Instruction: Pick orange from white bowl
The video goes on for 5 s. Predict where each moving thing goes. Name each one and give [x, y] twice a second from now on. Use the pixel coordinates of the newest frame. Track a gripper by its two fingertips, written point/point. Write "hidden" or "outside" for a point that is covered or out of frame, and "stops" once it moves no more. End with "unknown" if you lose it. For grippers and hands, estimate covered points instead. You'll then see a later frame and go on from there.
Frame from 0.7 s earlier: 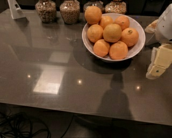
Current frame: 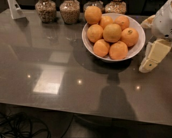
robot gripper: [141, 70]/[141, 25] [129, 61]/[132, 19] [117, 53]/[123, 13] [113, 51]/[121, 12] [103, 42]/[116, 6] [95, 32]/[111, 1] [92, 26]/[107, 0] [90, 24]/[104, 1] [87, 23]/[100, 1] [85, 24]/[96, 3] [86, 23]/[94, 5]

